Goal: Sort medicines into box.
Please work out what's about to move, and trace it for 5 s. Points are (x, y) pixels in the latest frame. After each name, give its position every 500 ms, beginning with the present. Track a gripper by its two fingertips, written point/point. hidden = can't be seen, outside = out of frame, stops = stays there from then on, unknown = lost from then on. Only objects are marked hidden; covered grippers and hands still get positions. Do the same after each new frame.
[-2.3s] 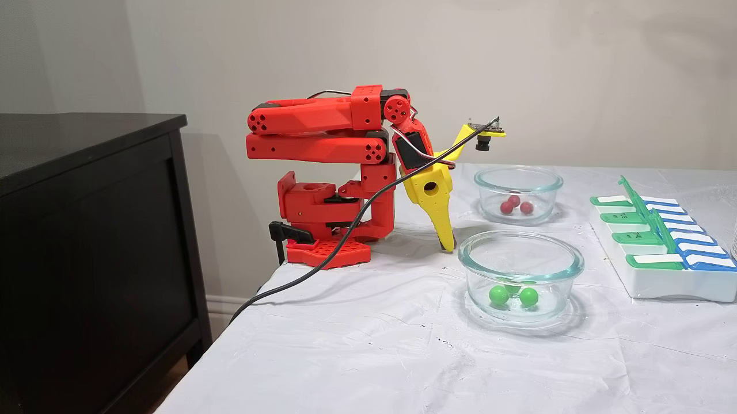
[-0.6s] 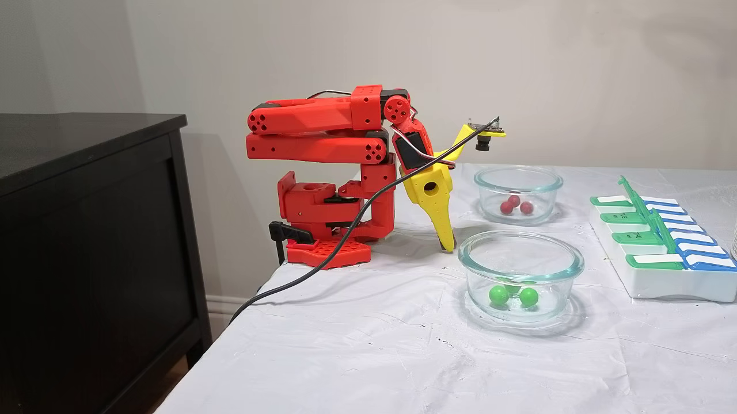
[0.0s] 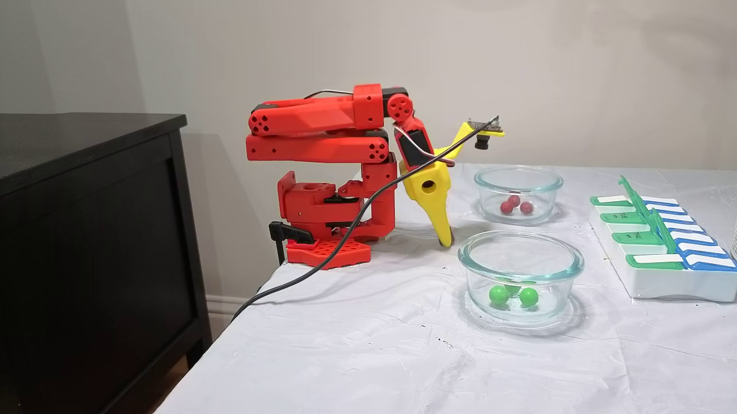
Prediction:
yellow and red gripper: (448, 246)/(450, 243) (495, 151)/(501, 143) (508, 173)/(516, 169) (517, 155)/(525, 152) (507, 161)/(515, 159) (503, 170)/(516, 167) (498, 180)/(518, 175) (499, 185)/(520, 181) (500, 189)/(522, 186) (500, 194)/(521, 190) (498, 199)/(519, 194)

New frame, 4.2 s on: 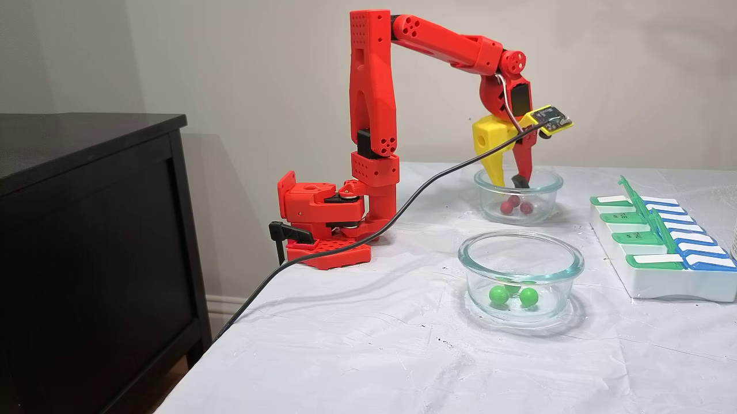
red ball: (514, 201) (514, 201) (514, 201) (514, 201) (512, 201) (510, 201) (508, 201) (507, 200) (497, 199) (497, 199) (507, 185)
red ball: (507, 207) (507, 207) (507, 207) (507, 207) (510, 209) (512, 210) (511, 210) (510, 210) (490, 204) stops
red ball: (526, 207) (526, 207) (526, 207) (526, 207) (526, 207) (526, 207) (525, 207) (525, 206) (519, 204) (502, 204) (503, 204)
yellow and red gripper: (501, 191)/(523, 187) (499, 196)/(520, 192) (498, 201)/(517, 196) (496, 206)/(515, 200) (498, 207)/(516, 201) (500, 208)/(517, 202) (499, 208)/(515, 202) (495, 208)/(511, 202) (489, 201)/(506, 199) (487, 202)/(504, 199) (497, 190)/(514, 186)

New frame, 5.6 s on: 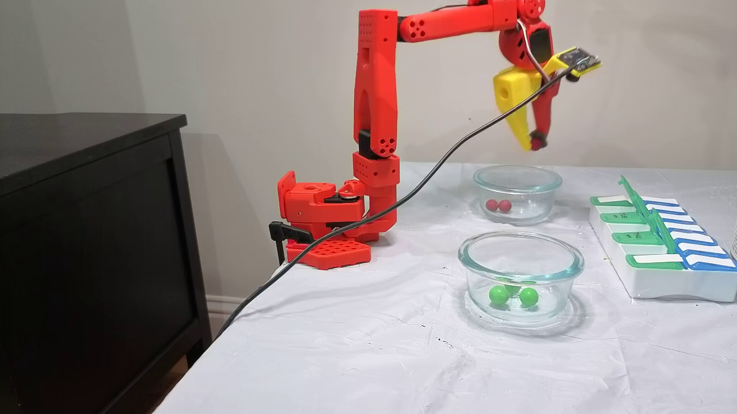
red ball: (536, 144) (587, 151) (597, 182) (605, 189) (611, 187) hidden hidden hidden hidden hidden hidden
yellow and red gripper: (529, 152)/(541, 146) (580, 160)/(596, 152) (588, 192)/(606, 184) (598, 198)/(614, 190) (603, 202)/(624, 191) (596, 210)/(619, 198) (574, 198)/(590, 193) (532, 174)/(541, 171) (504, 171)/(512, 169) (493, 177)/(502, 175) (488, 180)/(499, 176)

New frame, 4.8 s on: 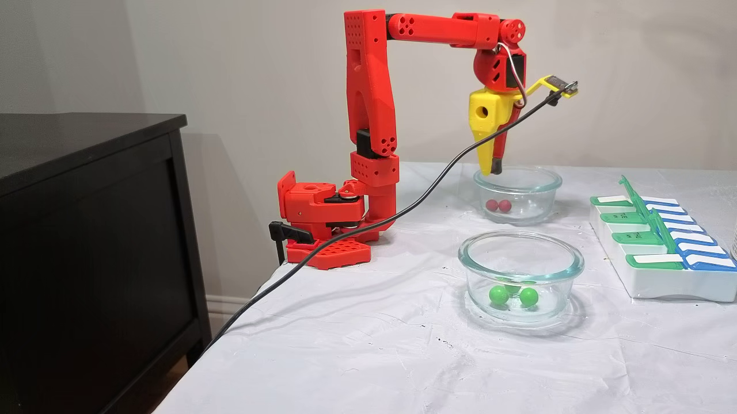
red ball: (492, 205) (492, 205) (492, 205) (492, 205) (493, 204) (492, 203) (491, 203) (492, 190) (516, 172) (568, 172) (597, 188)
yellow and red gripper: (486, 176)/(496, 173) (492, 185)/(502, 182) (494, 201)/(504, 195) (495, 211)/(506, 204) (492, 211)/(504, 204) (489, 209)/(500, 204) (486, 209)/(497, 204) (487, 196)/(497, 192) (510, 178)/(523, 173) (562, 181)/(579, 173) (590, 198)/(608, 188)

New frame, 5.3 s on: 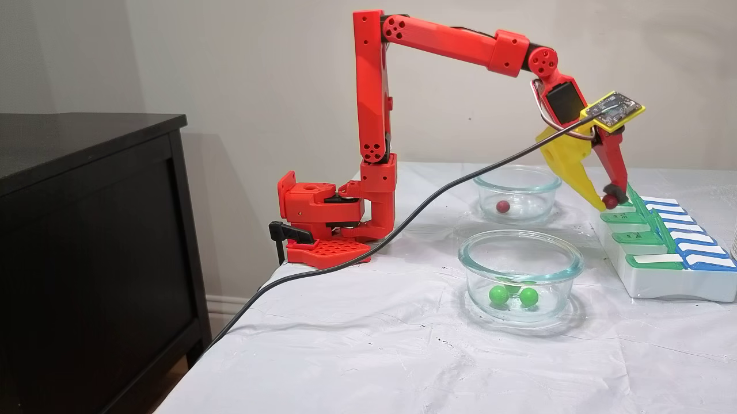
yellow and red gripper: (603, 210)/(622, 200) (610, 219)/(632, 205) (617, 227)/(641, 211) (602, 221)/(626, 205) (556, 194)/(572, 184) (510, 167)/(518, 162) (504, 186)/(514, 180) (499, 198)/(511, 190) (501, 205)/(512, 195) (501, 211)/(512, 202) (500, 213)/(511, 204)

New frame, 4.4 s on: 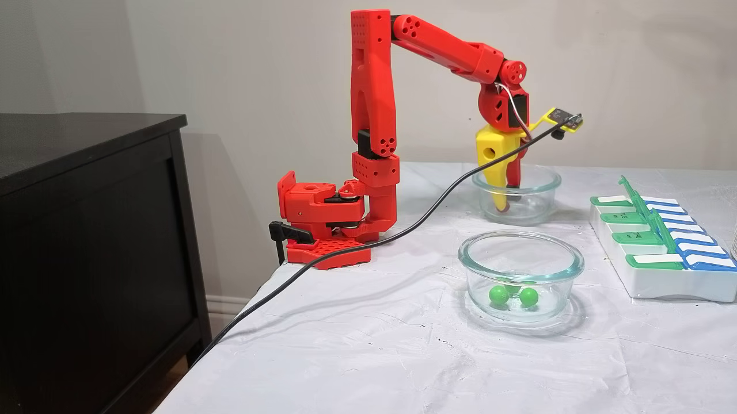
red ball: (503, 207) (503, 207) (505, 203) (521, 183) (537, 162) (605, 166) (628, 226) hidden hidden hidden hidden
yellow and red gripper: (501, 210)/(512, 201) (500, 213)/(511, 203) (503, 211)/(514, 201) (518, 191)/(530, 181) (533, 171)/(547, 162) (602, 179)/(620, 164) (623, 240)/(642, 228) (631, 253)/(656, 239) (635, 254)/(669, 237) (605, 248)/(634, 235) (553, 237)/(567, 233)

